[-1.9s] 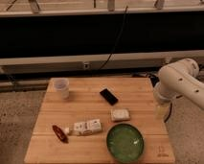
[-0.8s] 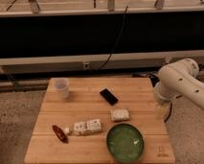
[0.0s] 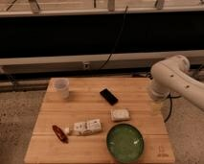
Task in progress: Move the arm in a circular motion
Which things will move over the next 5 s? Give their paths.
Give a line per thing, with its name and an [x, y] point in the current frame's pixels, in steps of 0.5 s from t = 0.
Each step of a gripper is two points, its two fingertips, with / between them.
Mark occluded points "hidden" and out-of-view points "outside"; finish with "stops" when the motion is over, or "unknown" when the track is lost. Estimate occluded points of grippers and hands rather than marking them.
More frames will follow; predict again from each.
robot's right gripper: [152, 115]/[146, 93] [150, 112]/[143, 91] [147, 108]/[139, 87] [141, 107]/[133, 86] [138, 108]/[129, 88] [134, 110]/[125, 89] [131, 111]/[122, 91] [129, 113]/[119, 93] [125, 113]/[114, 93] [123, 111]/[113, 92] [120, 109]/[109, 91]

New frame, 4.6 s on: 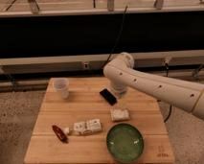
robot's right gripper: [121, 110]/[111, 91] [120, 108]/[109, 91] [118, 107]/[107, 90] [116, 105]/[106, 91] [115, 102]/[108, 92] [118, 103]/[109, 89] [120, 101]/[112, 89] [122, 100]/[115, 89] [125, 103]/[117, 88] [128, 102]/[122, 89] [133, 106]/[125, 89]

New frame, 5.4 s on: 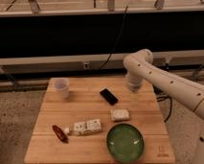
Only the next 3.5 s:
robot's right gripper: [133, 107]/[126, 89] [133, 108]/[125, 90] [133, 109]/[125, 91] [130, 109]/[122, 91] [132, 109]/[124, 91] [131, 110]/[123, 92] stops

